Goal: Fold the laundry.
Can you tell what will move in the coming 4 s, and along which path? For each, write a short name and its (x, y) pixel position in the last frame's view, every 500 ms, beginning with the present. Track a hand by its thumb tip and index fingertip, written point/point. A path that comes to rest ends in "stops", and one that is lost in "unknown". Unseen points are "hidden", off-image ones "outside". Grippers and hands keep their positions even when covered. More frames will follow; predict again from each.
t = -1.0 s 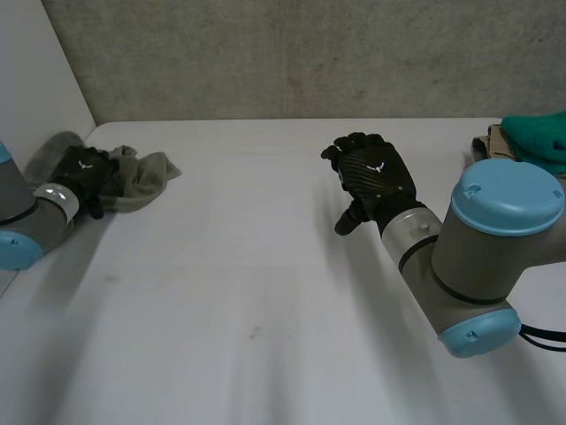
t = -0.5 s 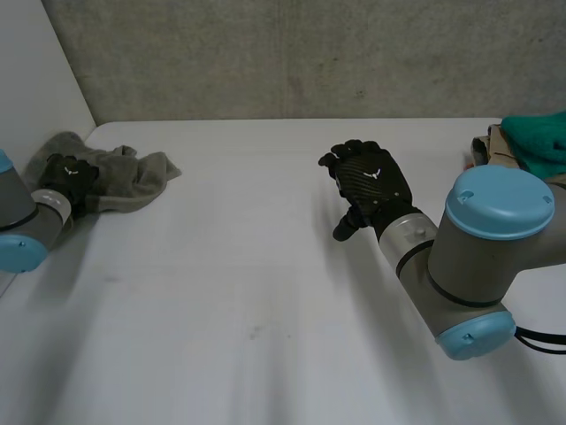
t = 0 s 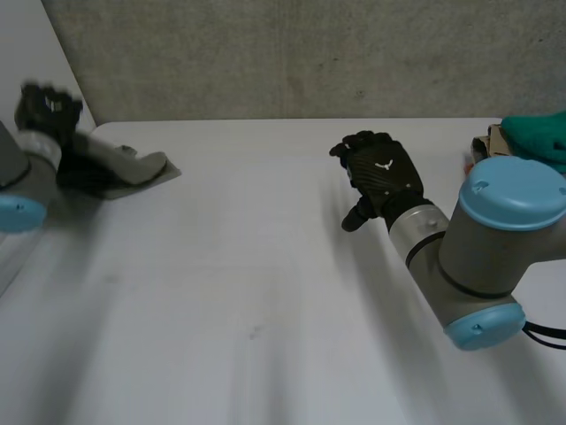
gray towel: (99, 166) (156, 202) (213, 239) (270, 275) (262, 255) (254, 235) (247, 220) (243, 223) (283, 164)
left black-gloved robot hand: (69, 129)/(78, 109) (102, 167)/(111, 145) (135, 204)/(144, 182) (168, 242)/(177, 218) (160, 252)/(172, 210) (151, 263)/(167, 201) (129, 277)/(143, 214) (119, 293)/(121, 269) (40, 126)/(39, 104)
right black-gloved robot hand: (347, 226)/(333, 153) (355, 257)/(337, 187) (363, 289)/(341, 222) (371, 321)/(346, 256) (384, 293)/(364, 245) (398, 265)/(382, 234) (414, 243)/(402, 226) (409, 246)/(395, 229) (531, 108)/(501, 75)

